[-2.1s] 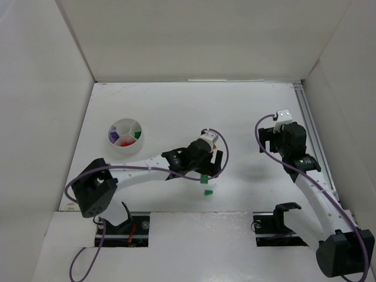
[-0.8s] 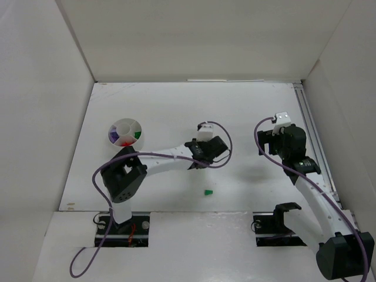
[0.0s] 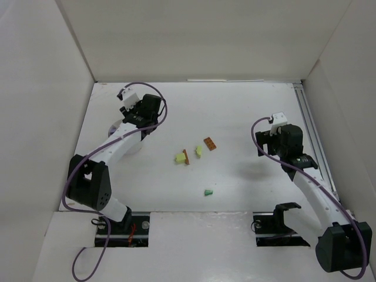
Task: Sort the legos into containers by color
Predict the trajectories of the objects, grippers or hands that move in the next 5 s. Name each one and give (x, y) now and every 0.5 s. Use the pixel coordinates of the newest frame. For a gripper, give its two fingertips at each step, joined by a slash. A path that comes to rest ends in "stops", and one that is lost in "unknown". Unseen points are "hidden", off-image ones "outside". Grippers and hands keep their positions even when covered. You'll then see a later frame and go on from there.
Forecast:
robot's left gripper: (131, 118)/(136, 114) (129, 123)/(134, 120) (128, 125)/(134, 121) (129, 126)/(136, 122) (171, 134)/(191, 137) (205, 175)/(216, 188) (205, 187)/(212, 197) (209, 191)/(212, 194) (192, 161)/(195, 162) (141, 119)/(144, 117) (134, 126)/(137, 125)
robot's right gripper: (259, 144)/(279, 139) (259, 144)/(279, 139) (259, 144)/(279, 139) (259, 144)/(279, 139) (264, 144)/(285, 141) (257, 145)/(277, 140) (253, 145)/(271, 138) (252, 146)/(270, 139) (253, 145)/(271, 138) (251, 136)/(270, 129) (251, 136)/(269, 130)

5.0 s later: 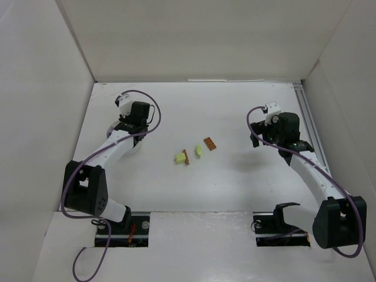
lime sloped lego piece: (199, 151) (199, 151) (199, 151) (199, 151) hidden hidden hidden (114, 117) (116, 121) hidden hidden
robot's left gripper: (134, 126)/(137, 125) (131, 130)/(140, 124) (134, 125)/(154, 116) (127, 144)/(143, 128) (122, 147)/(134, 128) (120, 156)/(130, 135) (113, 160)/(116, 137) (110, 161)/(110, 138) (110, 161)/(110, 139) (110, 161)/(110, 139) (124, 148)/(136, 130)
robot's right gripper: (251, 136)/(269, 130) (250, 137)/(268, 130) (215, 145)/(228, 133) (193, 149)/(206, 141) (193, 147)/(197, 145) (167, 124)/(170, 120) (126, 118)/(128, 113) (111, 119)/(113, 114) (112, 124)/(114, 119) (110, 134)/(115, 121) (135, 106)/(144, 91)

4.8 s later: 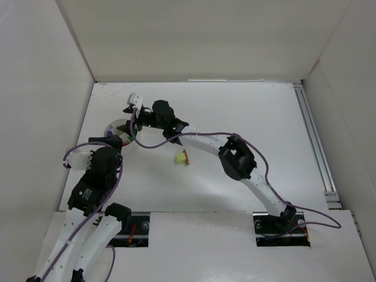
small lime lego brick: (183, 157) (183, 157) (183, 157) (191, 159) hidden hidden hidden hidden hidden hidden hidden
thin brown lego plate: (186, 157) (186, 157) (186, 157) (192, 157) (196, 157) (199, 161) (199, 163) (208, 156) (211, 152) hidden hidden
robot's left gripper: (112, 157)/(117, 135) (160, 151)/(176, 147) (172, 153)/(183, 156) (182, 158)/(192, 162) (188, 159)/(199, 163) (191, 162)/(199, 165) (193, 165)/(199, 168) (203, 151)/(207, 156) (205, 151)/(208, 157) (204, 149)/(208, 155) (203, 147)/(207, 153)
robot's right gripper: (118, 127)/(124, 111) (196, 94)/(208, 81) (200, 117)/(207, 104) (201, 119)/(208, 105) (202, 121)/(209, 108) (206, 124)/(214, 112) (209, 127)/(216, 115) (213, 149)/(218, 135) (213, 151)/(216, 137) (209, 153)/(213, 143) (205, 147)/(209, 142)

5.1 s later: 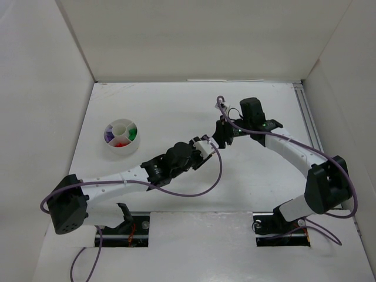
small lime lego brick: hidden hidden (228, 125) (234, 125) (235, 125) (232, 126) (222, 130) (207, 136) (204, 138) stops
thin brown lego plate: hidden hidden (232, 124) (237, 123) (239, 122) (236, 124) (226, 128) (209, 133) (206, 134) stops
robot's left gripper: (203, 147)/(207, 152) (201, 143)/(206, 148) (189, 145)/(195, 149) (121, 124)/(126, 119) (114, 130)/(118, 125) (111, 129)/(122, 118) (156, 120)/(170, 120) (191, 129)/(198, 139) (197, 130)/(201, 136) stops
robot's right gripper: (205, 146)/(208, 142) (205, 141)/(207, 138) (228, 122)/(230, 119) (234, 122)/(237, 118) (235, 122)/(239, 118) (235, 122)/(239, 118) (221, 130)/(223, 125) (206, 133)/(207, 128) (202, 135)/(202, 130) stops

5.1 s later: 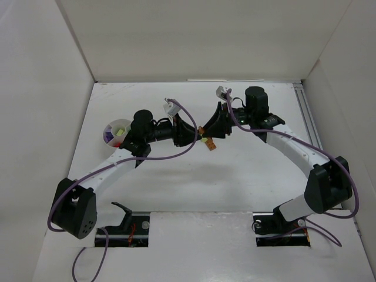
small lime lego brick: (204, 139) (198, 137) (188, 136) hidden hidden (120, 130) hidden (118, 130) (118, 130) (118, 130) hidden
thin brown lego plate: (206, 134) (212, 129) (222, 123) (226, 124) (226, 125) (217, 131) (203, 135) (200, 129) (199, 128) (196, 126) (158, 113)
robot's left gripper: (199, 132)/(201, 136) (194, 132)/(197, 136) (158, 119)/(164, 119) (112, 128)/(117, 125) (111, 128)/(116, 124) (107, 124)/(123, 112) (180, 127)/(191, 132) (189, 128)/(198, 130) (193, 129)/(198, 130) (195, 128)/(196, 128) (157, 113)/(160, 112)
robot's right gripper: (202, 135)/(202, 129) (211, 127)/(211, 122) (220, 123)/(221, 119) (223, 124)/(225, 119) (224, 124)/(226, 120) (218, 129)/(220, 124) (201, 139)/(201, 131) (197, 133)/(199, 126) (196, 133)/(198, 125) (196, 134)/(198, 122) (206, 128)/(215, 109)

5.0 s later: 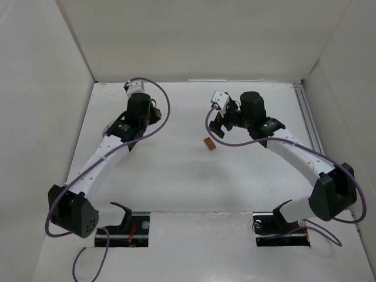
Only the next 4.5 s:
orange rectangular lego plate: (210, 143) (210, 143) (210, 143) (210, 143) (210, 143) hidden (210, 143) hidden (200, 132) (201, 132)
robot's left gripper: (153, 112)/(155, 111) (121, 121)/(123, 119) (117, 120)/(119, 118) (120, 121)/(123, 118) (113, 123)/(129, 111) (116, 115)/(135, 101) (117, 115)/(136, 102) (128, 116)/(147, 106) (181, 126)/(195, 127) (193, 127)/(199, 128)
robot's right gripper: (207, 127)/(216, 109) (216, 124)/(227, 108) (218, 124)/(229, 107) (218, 125)/(228, 109) (215, 133)/(225, 119) (206, 150)/(215, 137) (210, 147)/(215, 142) (207, 148)/(211, 143) (202, 136)/(204, 130) (201, 135)/(203, 129)

